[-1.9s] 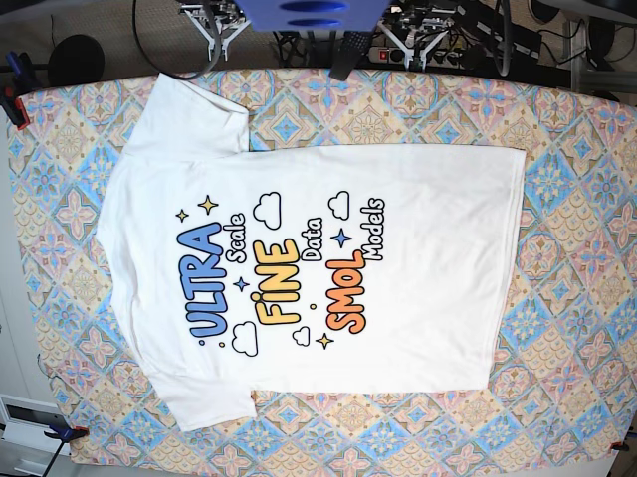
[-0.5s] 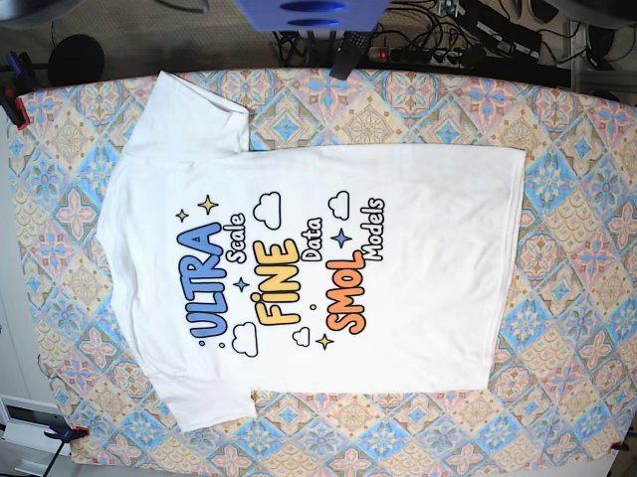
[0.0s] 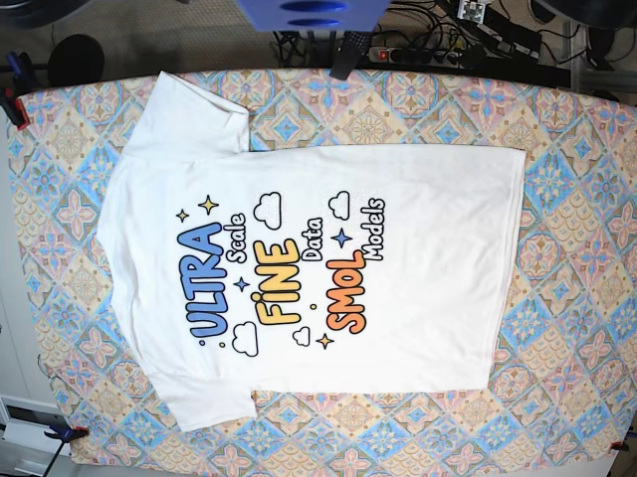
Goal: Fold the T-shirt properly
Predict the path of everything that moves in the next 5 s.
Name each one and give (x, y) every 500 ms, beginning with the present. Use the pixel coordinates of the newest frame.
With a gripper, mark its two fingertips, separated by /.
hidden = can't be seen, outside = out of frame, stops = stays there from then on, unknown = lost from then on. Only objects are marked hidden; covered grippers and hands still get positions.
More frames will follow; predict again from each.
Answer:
robot's left gripper: (460, 8)/(458, 8) (492, 90)/(490, 90) (504, 132)/(486, 141) (502, 141)/(485, 154) (500, 162)/(493, 168) (494, 150)/(494, 151) stops
robot's right gripper: outside (77, 42)/(77, 42) (83, 66)/(82, 66) (96, 74)/(95, 74) (105, 89)/(104, 88) (114, 88)/(108, 86) (143, 78)/(128, 65) (157, 81)/(141, 70) (180, 81)/(164, 71) (185, 83)/(167, 74) (195, 86)/(174, 78)

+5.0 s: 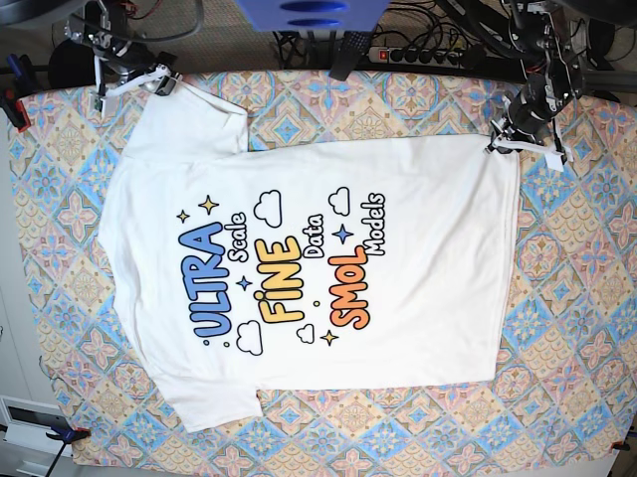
white printed T-shirt: (301, 256) (301, 256) (301, 256) (301, 256) (301, 256) (301, 255) (301, 244) (307, 217) (308, 203) (310, 222) (311, 234)
robot's left gripper: (494, 147)/(493, 147) (492, 146)/(492, 147) (493, 147)/(492, 148) (493, 147)/(492, 148) (493, 147)/(492, 148) (493, 147)/(492, 148) (499, 126)/(498, 126) (502, 90)/(501, 90) (509, 92)/(508, 92) (508, 161)/(507, 162) (501, 212)/(501, 213)
robot's right gripper: (195, 86)/(174, 78) (210, 108)/(191, 102) (209, 102)/(190, 95) (170, 99)/(153, 89) (180, 95)/(164, 85) (189, 85)/(188, 85) (170, 71)/(169, 70) (170, 45)/(169, 45) (151, 37)/(150, 36) (154, 132)/(154, 131) (176, 193)/(175, 193)

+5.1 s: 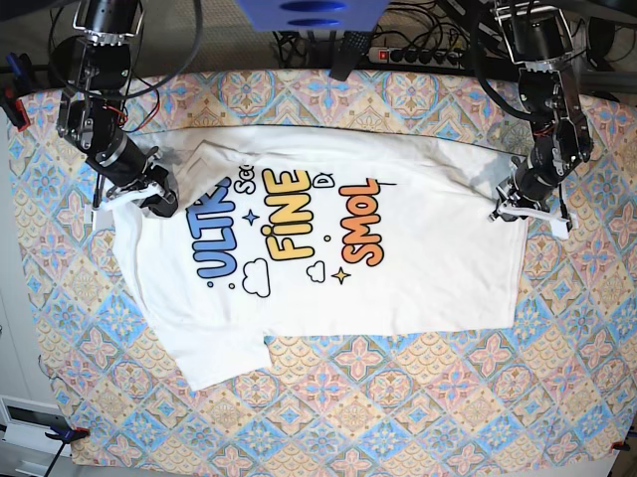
robot's left gripper: (500, 214)/(499, 214) (506, 215)/(505, 216) (527, 198)/(526, 199) (534, 192)/(517, 208) (539, 156)/(512, 178) (532, 159)/(510, 184) (498, 177)/(497, 178) (499, 172)/(498, 173) stops
robot's right gripper: (182, 201)/(181, 200) (183, 225)/(182, 224) (171, 225)/(170, 224) (178, 225)/(164, 214) (156, 155)/(142, 143) (154, 153)/(140, 141) (155, 135)/(147, 128) (157, 149)/(144, 136) (147, 174)/(137, 156) (144, 153)/(132, 137) (158, 165)/(146, 148)

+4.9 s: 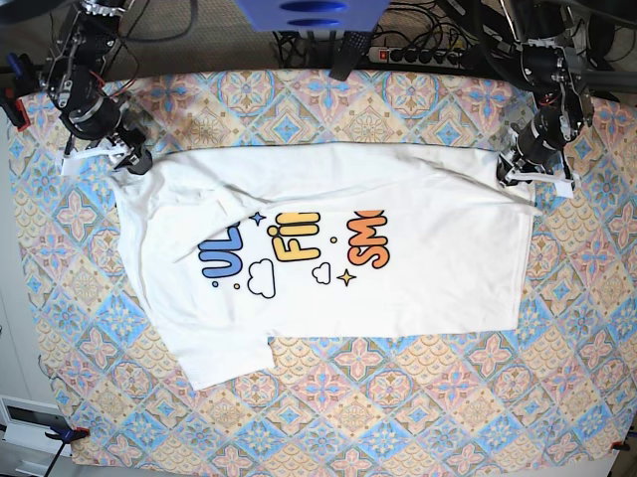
white printed T-shirt: (316, 244) (316, 244) (316, 244) (312, 241) (309, 209) (304, 187) stops
robot's left gripper: (500, 172)/(499, 173) (500, 172)/(499, 173) (499, 172)/(498, 173) (500, 171)/(499, 172) (502, 132)/(501, 133) (501, 118)/(500, 118) (504, 109)/(495, 116) (508, 103)/(486, 120) (534, 78)/(509, 96) (562, 153)/(536, 172) (543, 235)/(513, 252)
robot's right gripper: (155, 164)/(142, 148) (175, 167)/(162, 151) (167, 183)/(156, 166) (149, 153)/(148, 152) (144, 115)/(144, 114) (134, 95)/(133, 95) (137, 96)/(132, 89) (125, 90)/(115, 74) (95, 93)/(86, 76) (73, 131)/(61, 115) (116, 212)/(94, 203)

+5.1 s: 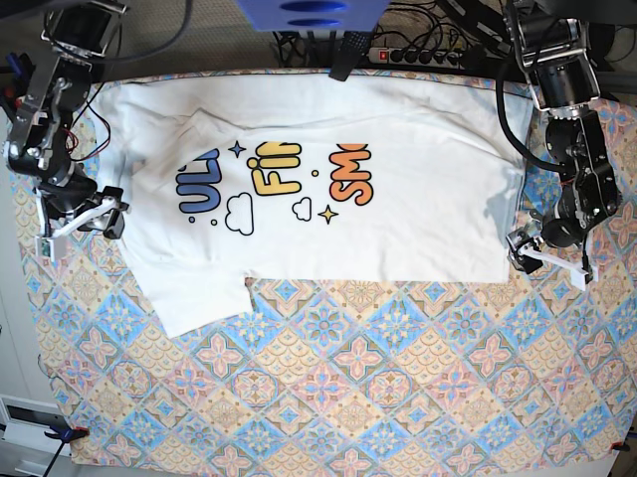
white printed T-shirt: (303, 184) (303, 184) (303, 184) (302, 184) (302, 181) (304, 179) (304, 179) (304, 179) (308, 174) (308, 157) (305, 146)
robot's left gripper: (541, 242)/(511, 258) (519, 243)/(487, 254) (485, 257)/(476, 259) (478, 253)/(477, 253) (492, 234)/(491, 234) (502, 233)/(501, 233) (502, 233)/(500, 233) (502, 233)/(500, 233) (514, 230)/(513, 231) (514, 197)/(512, 197) (511, 170)/(509, 170)
robot's right gripper: (124, 219)/(100, 212) (132, 223)/(108, 219) (139, 222)/(115, 218) (151, 224)/(128, 220) (159, 263)/(136, 260) (149, 260)/(127, 256) (149, 244)/(127, 244) (142, 249)/(141, 249) (123, 238)/(122, 238) (105, 198)/(103, 199) (97, 181)/(95, 181)

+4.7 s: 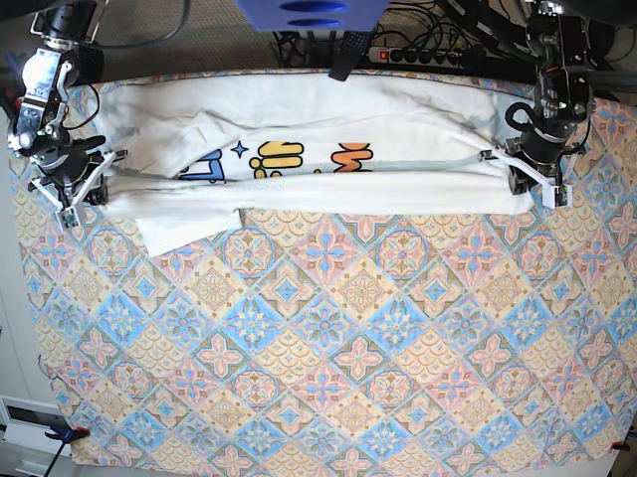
white printed T-shirt: (307, 149) (303, 144) (300, 139) (298, 136) (298, 136) (298, 136) (298, 136) (299, 135) (300, 134) (303, 132) (307, 131)
robot's left gripper: (513, 187)/(511, 187) (505, 159)/(504, 159) (518, 147)/(497, 147) (534, 167)/(507, 175) (544, 175)/(521, 187) stops
robot's right gripper: (103, 189)/(101, 189) (99, 178)/(97, 178) (111, 158)/(91, 163) (88, 192)/(66, 198) (138, 208)/(117, 215) (140, 220)/(121, 223) (171, 215)/(151, 220) (179, 218)/(170, 220) (150, 195)/(149, 196) (144, 182)/(142, 183) (128, 117)/(127, 117)

